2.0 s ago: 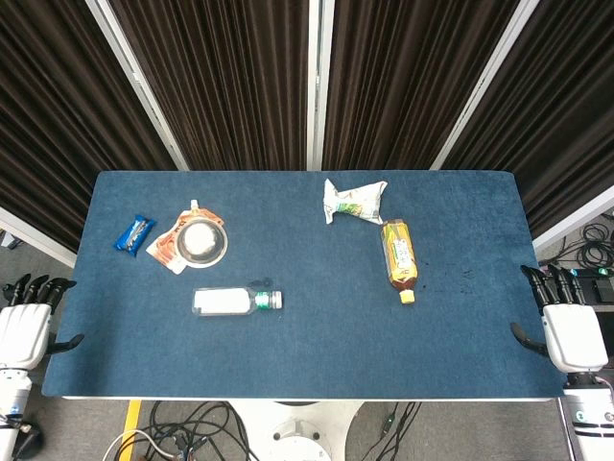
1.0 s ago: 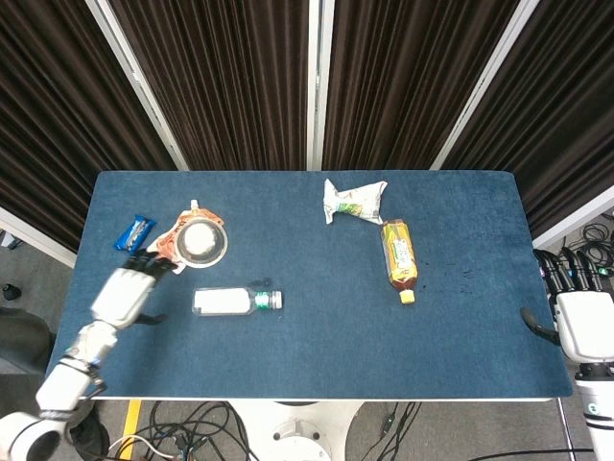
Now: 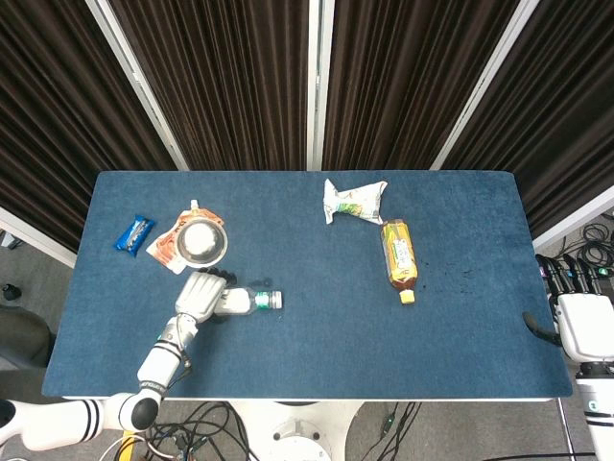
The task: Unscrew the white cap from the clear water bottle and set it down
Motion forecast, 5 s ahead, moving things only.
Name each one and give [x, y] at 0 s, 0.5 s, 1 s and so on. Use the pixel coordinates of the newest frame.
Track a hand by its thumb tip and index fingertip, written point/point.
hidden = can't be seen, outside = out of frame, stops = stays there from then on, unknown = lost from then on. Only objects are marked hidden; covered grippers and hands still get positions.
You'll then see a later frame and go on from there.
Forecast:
clear water bottle: [232, 302] [242, 298] [263, 298] [279, 302] [281, 302] stops
white bottle cap: [277, 300] [287, 285] [309, 285] [325, 293] [327, 294] [329, 297] [332, 295] [332, 291] [332, 294] stops
left robot hand: [224, 319]/[236, 281] [236, 315]/[241, 282] [262, 315]/[264, 282] [278, 320]/[280, 286] [280, 321]/[282, 286] stops
right robot hand: [525, 313]/[536, 255] [504, 313]/[509, 253] [414, 322]/[397, 264] [367, 325]/[341, 276] [353, 323]/[327, 277] [353, 328]/[327, 281] [352, 333]/[324, 288] [351, 336]/[323, 290] [350, 328]/[324, 279] [354, 327]/[328, 279] [352, 331]/[325, 283]

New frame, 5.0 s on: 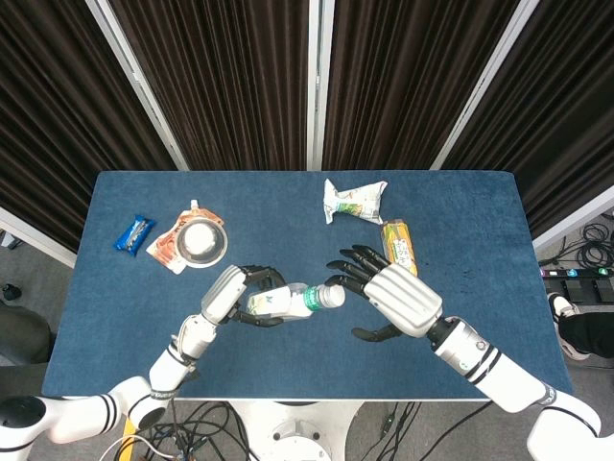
clear water bottle: [285, 302] [284, 302] [284, 302] [285, 304] [285, 304] [285, 304] [280, 303] [271, 301] [250, 309] [238, 302] [235, 301]
white bottle cap: [334, 296] [336, 293] [333, 295] [333, 297] [333, 298] [331, 296] [336, 291] [352, 283] [366, 286] [360, 296] [349, 304]
left robot hand: [283, 321]/[285, 285] [282, 320]/[284, 285] [282, 321]/[284, 286] [283, 324]/[285, 288] [283, 324]/[285, 288] [283, 324]/[284, 288] [277, 323]/[279, 286] [265, 319]/[268, 285] [239, 325]/[248, 290] [226, 315]/[240, 280] [184, 308]/[190, 264]
right robot hand: [352, 331]/[325, 283] [350, 335]/[321, 289] [349, 325]/[321, 279] [345, 315]/[322, 275] [342, 312]/[326, 282] [340, 308]/[327, 282] [344, 303]/[332, 277] [359, 296]/[348, 269] [372, 298]/[362, 274] [366, 306]/[356, 286] [365, 301]/[348, 273]

